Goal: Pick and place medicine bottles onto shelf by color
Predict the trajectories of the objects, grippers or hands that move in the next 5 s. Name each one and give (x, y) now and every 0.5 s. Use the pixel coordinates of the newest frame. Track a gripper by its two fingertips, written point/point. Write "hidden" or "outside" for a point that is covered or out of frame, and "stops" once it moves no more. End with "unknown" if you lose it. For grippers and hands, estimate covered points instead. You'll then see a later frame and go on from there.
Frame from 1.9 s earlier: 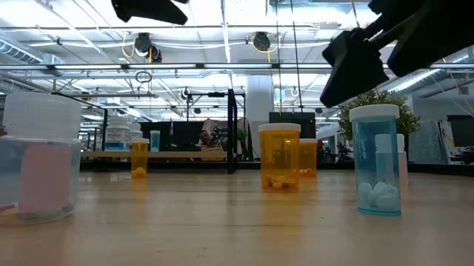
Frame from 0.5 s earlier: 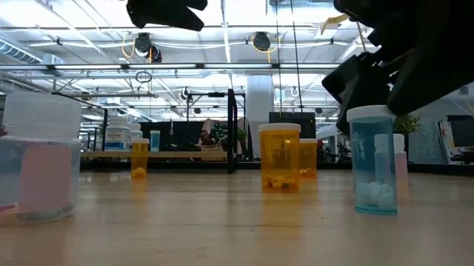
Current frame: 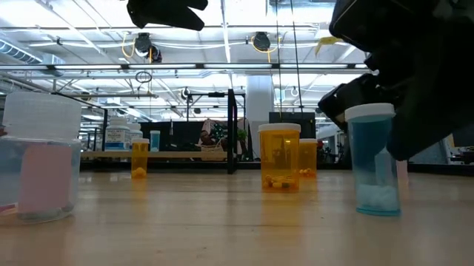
blue pill bottle with white cap: (374, 160) (360, 157) (374, 157) (362, 127) (333, 77) (303, 28) hidden hidden hidden hidden hidden
robot's left gripper: (204, 26)/(207, 6) (207, 21)/outside (208, 19)/outside (209, 17)/outside (243, 37)/(253, 10) (273, 35)/(289, 11) (289, 36)/(304, 12) (293, 29)/(299, 18) (289, 10)/outside outside outside
robot's right gripper: (389, 158)/(352, 167) (363, 141)/(337, 150) (384, 139)/(350, 150) (375, 137)/(341, 147) (352, 54)/(327, 72) outside outside outside/(282, 2) outside/(280, 2) outside outside

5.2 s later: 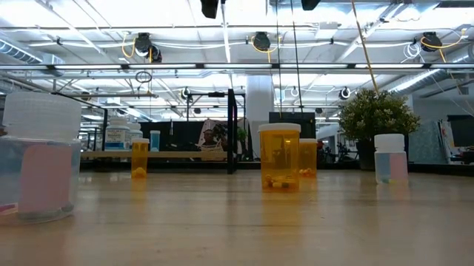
robot's left gripper: outside outside (279, 5)/outside (292, 8)/outside outside outside (276, 6)/outside (275, 9)/outside (276, 9)/outside outside outside
robot's right gripper: outside outside outside outside outside outside outside outside outside outside outside/(254, 2)

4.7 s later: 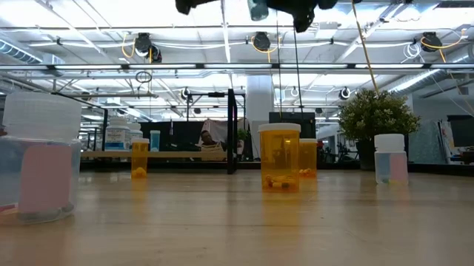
blue pill bottle with white cap: (257, 4) (255, 7) (254, 11) (253, 14) (253, 14) (253, 15) (253, 15) (250, 18) (213, 39) (174, 66) (155, 96)
robot's left gripper: outside outside outside outside (250, 1)/outside outside outside (250, 1)/outside (222, 8)/outside (172, 65)/(179, 65) (154, 87)/(163, 87)
robot's right gripper: outside outside/(253, 6) (252, 5)/(251, 13) (251, 6)/(251, 14) (251, 6)/(250, 14) (251, 6)/(250, 14) (251, 5)/(250, 14) (252, 1)/(250, 20) (274, 12)/(275, 31) (281, 18)/(280, 34) (280, 18)/(280, 34)

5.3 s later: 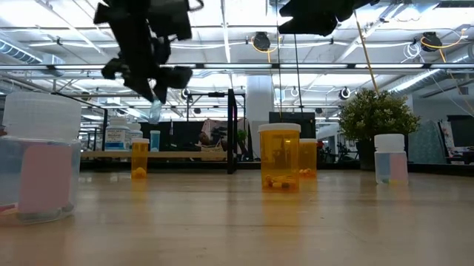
blue pill bottle with white cap: (156, 111) (147, 126) (141, 135) (143, 138) stops
robot's left gripper: (153, 102)/(164, 103) (136, 120)/(146, 122) (138, 131)/(149, 133) (142, 131)/(152, 132) (142, 131)/(153, 132) (138, 128)/(156, 130) (144, 106)/(161, 107) (159, 68)/(170, 64) (166, 51)/(171, 42) (167, 46)/(171, 36) (169, 43)/(173, 32)
robot's right gripper: (279, 15)/(279, 31) (281, 25)/(280, 39) (279, 21)/(279, 36) (279, 21)/(279, 36) (279, 21)/(279, 36) (279, 21)/(279, 36) (279, 22)/(279, 37) (288, 33)/(290, 56) (320, 71)/(321, 91) (422, 39)/(388, 82) outside/(455, 94)

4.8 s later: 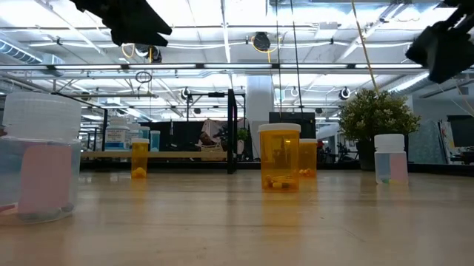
orange pill bottle with white cap: hidden hidden hidden hidden (473, 122) (419, 82) (320, 50) (275, 50) (268, 54) (250, 56) (241, 60)
robot's left gripper: (169, 44)/(173, 33) (173, 43)/(178, 32) (185, 45)/(189, 34) (185, 44)/(189, 33) (185, 44)/(189, 33) (187, 40)/(192, 27) (186, 37)/(190, 24) (190, 33)/(195, 26) (192, 47)/(198, 42) (207, 55)/(213, 54) (221, 64)/(226, 66)
robot's right gripper: outside/(439, 82) outside/(463, 122) outside/(465, 146) outside/(473, 142) outside/(471, 131) (438, 42)/(413, 62) (306, 28)/(301, 37) (273, 52)/(275, 54) (267, 43)/(271, 46) (250, 55)/(254, 59) (241, 51)/(245, 55)

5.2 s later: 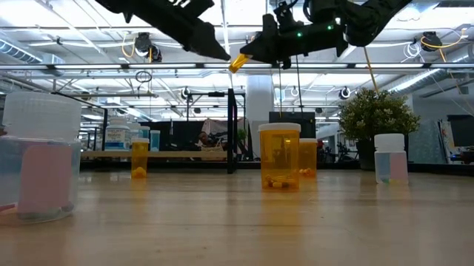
orange pill bottle with white cap: (241, 61) (241, 61) (239, 58) (237, 58) (237, 58) (237, 58) (232, 54) (238, 33) (247, 22) stops
robot's left gripper: (224, 56)/(231, 59) (228, 48)/(236, 52) (235, 54)/(242, 61) (238, 59)/(242, 63) (239, 60)/(242, 63) (238, 61)/(242, 63) (234, 56)/(238, 55) (243, 37)/(244, 31) (253, 30)/(254, 24) (253, 32)/(253, 26) (253, 34)/(253, 29)
robot's right gripper: (241, 51)/(245, 56) (241, 51)/(245, 55) (239, 49)/(243, 54) (238, 47)/(242, 52) (238, 47)/(242, 52) (238, 48)/(242, 53) (235, 43)/(243, 54) (236, 46)/(242, 55) (236, 35)/(238, 44) (237, 38)/(238, 42) (237, 41)/(238, 45)

